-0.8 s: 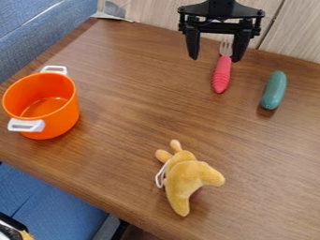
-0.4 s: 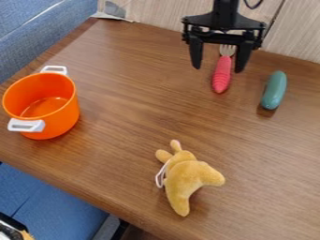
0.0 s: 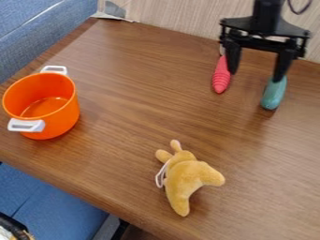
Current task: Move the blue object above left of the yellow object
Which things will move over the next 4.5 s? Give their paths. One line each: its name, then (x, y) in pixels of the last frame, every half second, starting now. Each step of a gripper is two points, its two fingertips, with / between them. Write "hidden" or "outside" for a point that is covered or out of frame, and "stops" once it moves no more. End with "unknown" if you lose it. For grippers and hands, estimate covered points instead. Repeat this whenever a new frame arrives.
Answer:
teal toy cucumber: (274, 90) (274, 90) (274, 90) (270, 88) (275, 83) (219, 67) (168, 98) (149, 124) (151, 124) (153, 122)
black robot gripper: (232, 74)/(275, 82) (257, 82)/(301, 95) (250, 91)/(291, 106) (253, 96)/(278, 105) (259, 92)/(282, 99) (204, 76)/(229, 82) (154, 106)/(179, 112) (136, 132)/(160, 137) (131, 133)/(163, 139) (126, 132)/(166, 139)

